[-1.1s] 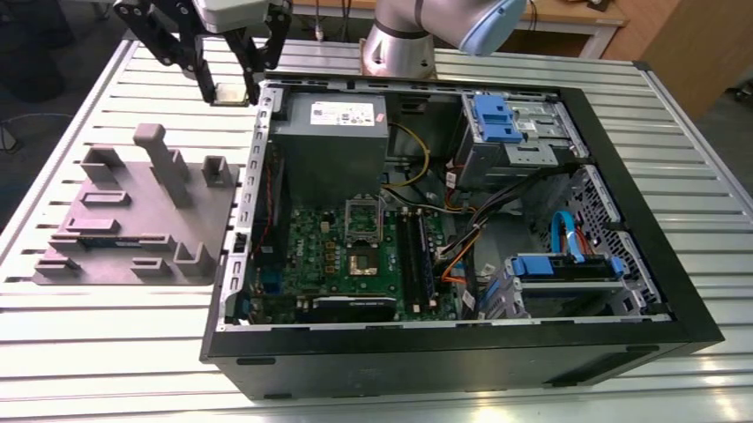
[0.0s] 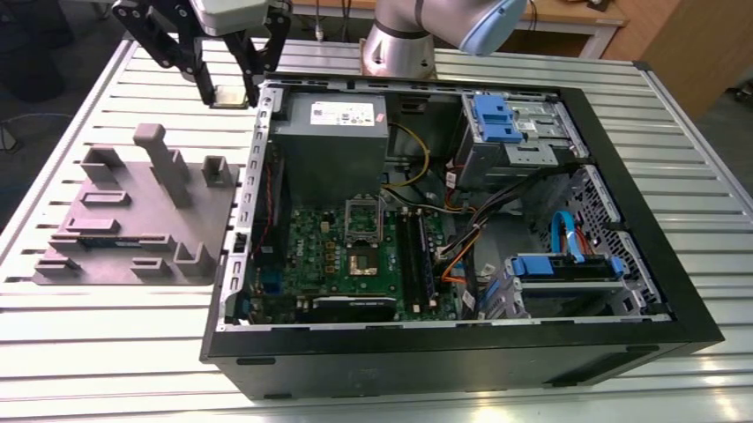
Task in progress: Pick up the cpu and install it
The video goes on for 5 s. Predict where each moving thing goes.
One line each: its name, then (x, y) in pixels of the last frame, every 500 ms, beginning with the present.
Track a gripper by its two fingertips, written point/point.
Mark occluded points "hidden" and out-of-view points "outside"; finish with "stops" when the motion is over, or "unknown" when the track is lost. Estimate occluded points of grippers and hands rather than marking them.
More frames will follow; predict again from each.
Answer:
square silver CPU: (229, 96) (230, 97) (230, 98) (230, 98) (231, 99) (233, 100) (236, 101) (240, 103) (247, 103) stops
gripper: (254, 109)/(216, 109) (254, 109)/(216, 109) (254, 109)/(216, 109) (254, 111)/(216, 111) (255, 111)/(217, 111) (256, 112)/(218, 111) (257, 115)/(218, 115) (264, 115)/(226, 115) (272, 115)/(234, 115) stops

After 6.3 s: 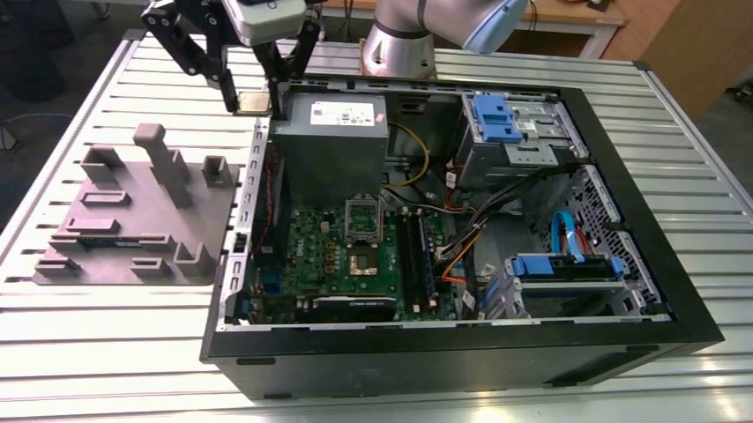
square silver CPU: (253, 103) (256, 103) (262, 103) (269, 104) (273, 105) (274, 105) (274, 105) (274, 105) (276, 108) (284, 108) (293, 109)
gripper: (277, 115)/(239, 115) (278, 115)/(240, 115) (285, 115)/(247, 115) (292, 116)/(255, 115) (297, 116)/(260, 115) (297, 116)/(260, 115) (297, 116)/(260, 115) (297, 117)/(260, 117) (299, 119)/(261, 119) (305, 120)/(267, 119) (317, 120)/(280, 120)

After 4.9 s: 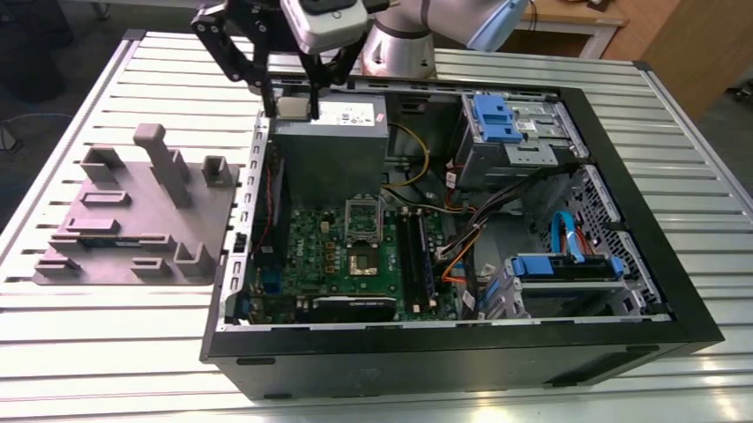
square silver CPU: (292, 108) (298, 111) (306, 115) (312, 118) (314, 118) (317, 118) (321, 118) (325, 118) (329, 119) stops
gripper: (315, 120)/(277, 120) (321, 121)/(284, 121) (324, 127)/(287, 127) (336, 128)/(299, 128) (337, 128)/(299, 128) (337, 128)/(299, 128) (337, 128)/(300, 128) (344, 128)/(307, 128) (352, 128)/(315, 128) stops

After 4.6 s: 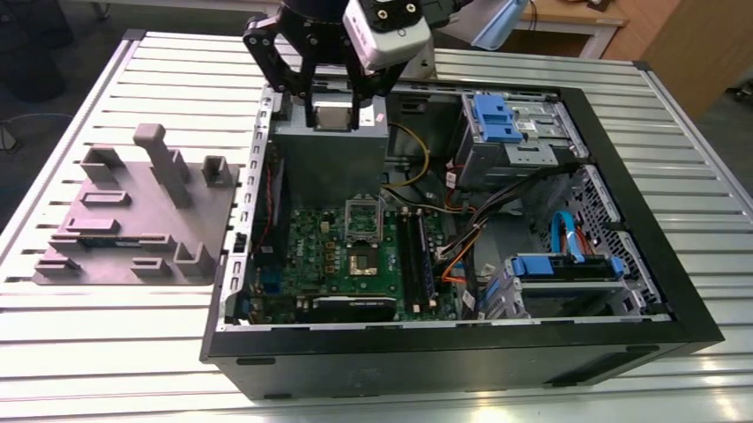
square silver CPU: (332, 119) (333, 123) (340, 125) (351, 127) (354, 127) (357, 128) (360, 129) (363, 129) (364, 137) (364, 147) (364, 153)
gripper: (354, 128)/(317, 128) (354, 133)/(317, 133) (360, 135)/(323, 135) (371, 136)/(334, 136) (381, 137)/(344, 137) (385, 137)/(348, 137) (385, 137)/(348, 137) (385, 137)/(348, 137) (385, 144)/(348, 144) (385, 156)/(348, 156) (385, 163)/(349, 163)

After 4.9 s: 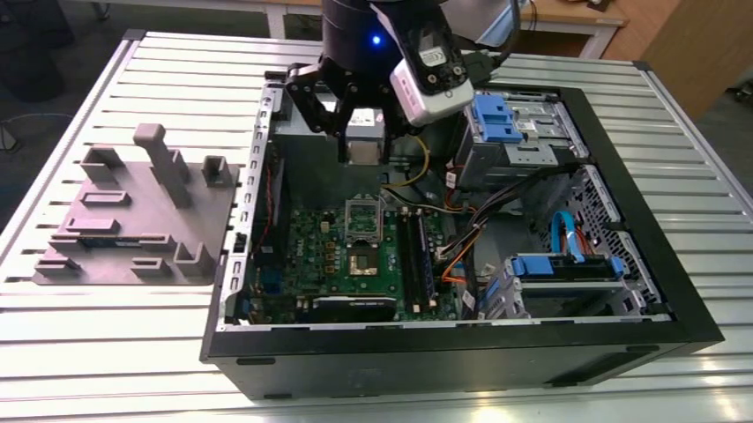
square silver CPU: (364, 153) (364, 154) (364, 156) (364, 157) (364, 160) (364, 162) (364, 164) (364, 166) stops
gripper: (385, 162)/(349, 162) (385, 163)/(349, 163) (385, 164)/(349, 164) (385, 166)/(349, 166) (385, 168)/(350, 168) (385, 171)/(350, 171) (385, 174)/(350, 174) (385, 174)/(350, 174) (385, 175)/(350, 174) (385, 176)/(350, 176) (385, 181)/(351, 181)

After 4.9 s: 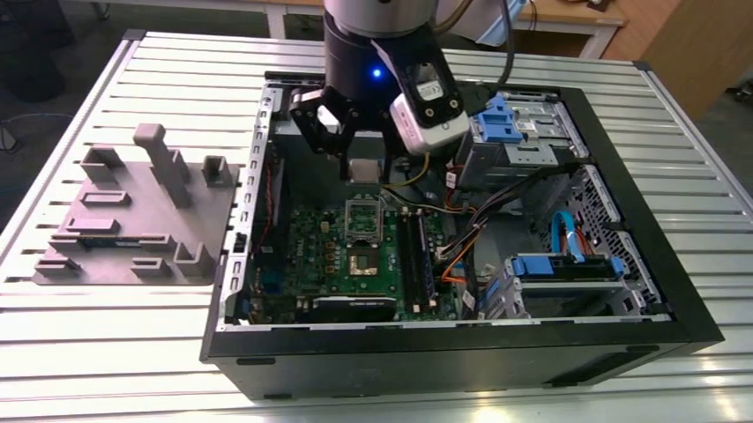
square silver CPU: (365, 172) (365, 174) (365, 176) (365, 179) (364, 182) (364, 185) (364, 188) (364, 192) (364, 198) (365, 203) (364, 209)
gripper: (385, 180)/(350, 180) (386, 185)/(351, 185) (386, 186)/(351, 186) (386, 186)/(351, 186) (385, 187)/(351, 187) (385, 192)/(351, 192) (385, 196)/(351, 196) (384, 202)/(351, 202) (385, 207)/(352, 208) (385, 212)/(353, 212) (384, 216)/(353, 217)

